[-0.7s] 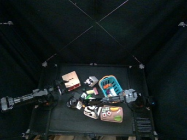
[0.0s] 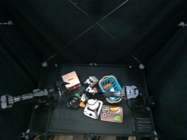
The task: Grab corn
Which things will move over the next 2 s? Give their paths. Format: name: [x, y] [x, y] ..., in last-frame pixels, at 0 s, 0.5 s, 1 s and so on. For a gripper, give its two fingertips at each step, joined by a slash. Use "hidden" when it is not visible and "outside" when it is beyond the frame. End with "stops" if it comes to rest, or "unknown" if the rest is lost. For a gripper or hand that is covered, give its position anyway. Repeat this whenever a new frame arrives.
right gripper: [79, 100]/[83, 94] [79, 103]/[83, 97] [80, 103]/[83, 98] stops

